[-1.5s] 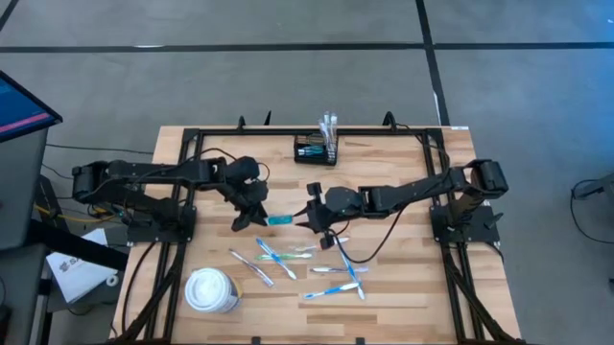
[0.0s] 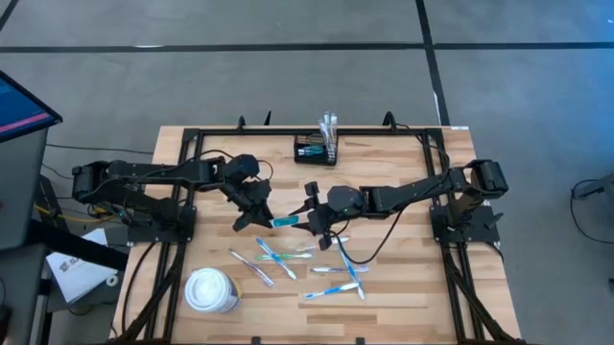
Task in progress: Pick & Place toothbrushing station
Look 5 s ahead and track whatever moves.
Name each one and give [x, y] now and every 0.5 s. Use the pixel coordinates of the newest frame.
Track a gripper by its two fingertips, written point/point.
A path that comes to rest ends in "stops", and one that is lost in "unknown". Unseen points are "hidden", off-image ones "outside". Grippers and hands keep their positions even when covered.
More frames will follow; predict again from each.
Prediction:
teal toothpaste tube: [284, 221] [284, 222] [284, 222] [285, 219] [286, 211] [288, 201] [286, 193] stops
robot's left gripper: [273, 223]/[272, 226] [274, 223]/[272, 226] [274, 222]/[272, 227] [272, 216]/[269, 222] [270, 203]/[268, 210] [263, 187]/[262, 195] [266, 184]/[266, 193] [266, 183]/[265, 192] [274, 180]/[273, 199] [285, 182]/[285, 202] [284, 182]/[285, 201]
robot's right gripper: [291, 226]/[289, 216] [291, 225]/[290, 220] [290, 226]/[289, 221] [290, 224]/[289, 219] [296, 217]/[295, 211] [298, 204]/[298, 198] [296, 196]/[296, 190] stops

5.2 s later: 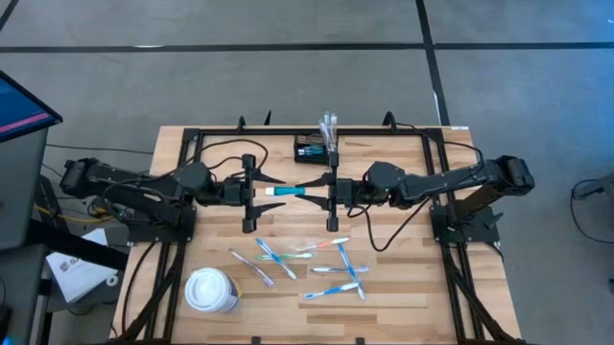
teal toothpaste tube: [286, 191] [285, 191] [285, 192] [285, 192] [285, 193] [285, 193] [284, 190] [282, 179] [284, 150] [301, 131] [306, 129]
robot's left gripper: [286, 183]/[286, 201] [286, 184]/[286, 200] [286, 188]/[286, 195] [286, 186]/[286, 194] [286, 185]/[286, 194] [286, 188]/[286, 198] [286, 188]/[286, 195] [282, 176]/[283, 182] [281, 146]/[282, 151] [300, 127]/[301, 132] [304, 127]/[305, 131]
robot's right gripper: [296, 194]/[296, 188] [296, 194]/[296, 188] [295, 195]/[295, 189] [295, 195]/[295, 189] [296, 196]/[296, 189] [296, 195]/[296, 189] [295, 195]/[295, 189] [305, 192]/[306, 175] [316, 197]/[316, 187] [331, 201]/[331, 193] [347, 186]/[348, 179]

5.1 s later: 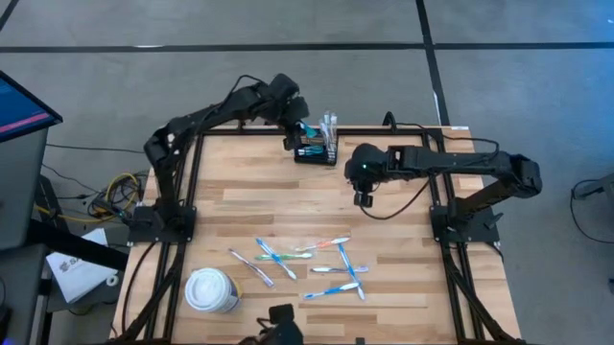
teal toothpaste tube: [307, 129] [311, 142] [312, 143] [314, 143] [315, 144] stops
robot's left gripper: [303, 128]/[304, 132] [306, 140]/[306, 144] [309, 133]/[309, 137] [311, 136]/[311, 140] [311, 141]/[311, 145] [311, 144]/[311, 148] stops

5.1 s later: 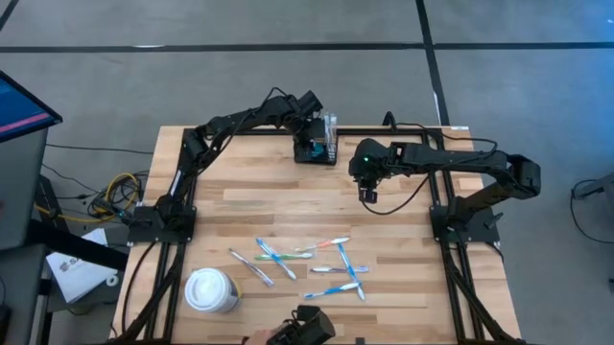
robot's left gripper: [313, 146]/[313, 152] [314, 146]/[313, 152] [314, 146]/[313, 152] [315, 143]/[314, 149] [313, 143]/[313, 149] [311, 141]/[311, 147] [310, 140]/[310, 146] [306, 137]/[306, 143] [295, 163]/[295, 170] [285, 197]/[283, 205] [282, 208]/[280, 215]
robot's right gripper: [354, 181]/[354, 174] [354, 181]/[354, 174] [354, 181]/[354, 174] [354, 181]/[354, 174] [354, 181]/[354, 175] [354, 181]/[355, 175] [354, 182]/[355, 175] [352, 188]/[353, 181] [343, 210]/[343, 203] [338, 235]/[338, 228] [332, 244]/[331, 237]

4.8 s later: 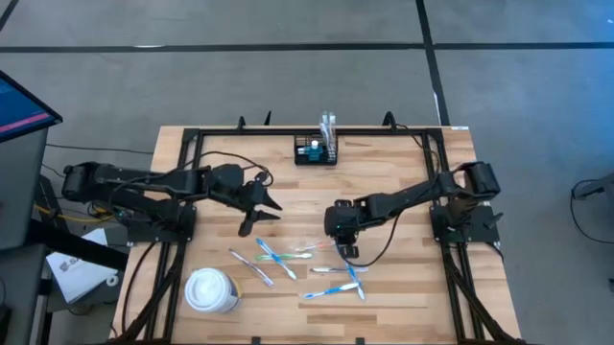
orange and white toothbrush: [322, 244] [322, 244] [322, 244] [323, 244] [320, 233] [313, 213] [307, 199] [302, 191] [301, 188] [301, 188] [300, 171]
robot's left gripper: [282, 209]/[280, 217] [282, 206]/[281, 214] [282, 206]/[281, 214] [283, 206]/[282, 213] [283, 206]/[282, 213] [286, 203]/[285, 211] [292, 191]/[290, 200] [292, 185]/[291, 194] [299, 181]/[298, 191] [301, 187]/[301, 187] [301, 179]/[301, 179]
robot's right gripper: [335, 240]/[334, 233] [332, 245]/[330, 238] [329, 247]/[328, 240] [330, 244]/[330, 243] [325, 234]/[325, 234] [324, 214]/[324, 214] [316, 203]/[316, 203] [311, 193]/[311, 193] [310, 192]/[310, 192] [311, 192]/[311, 191] [315, 190]/[315, 184]

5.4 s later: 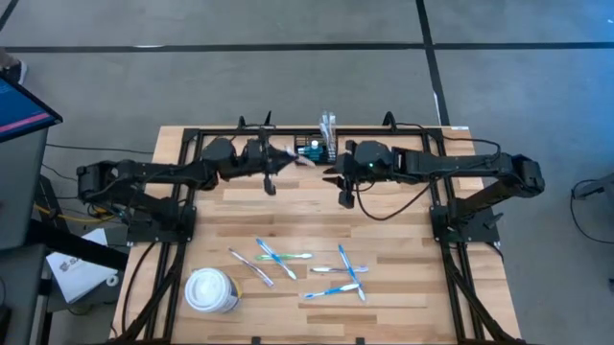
orange and white toothbrush: [299, 157] [289, 132] [293, 122] [295, 121] [296, 124] [296, 126] [297, 130] [298, 132] [298, 133] stops
robot's left gripper: [299, 154]/[299, 154] [285, 124]/[285, 124] [291, 115]/[291, 115] [298, 115]/[298, 115] [297, 118]/[297, 118] [297, 119]/[297, 119] [299, 126]/[299, 126] [298, 125]/[300, 127] [296, 123]/[299, 126] [295, 121]/[302, 128] [286, 111]/[295, 119]
robot's right gripper: [323, 180]/[324, 174] [318, 186]/[319, 181] [315, 189]/[315, 184] stops

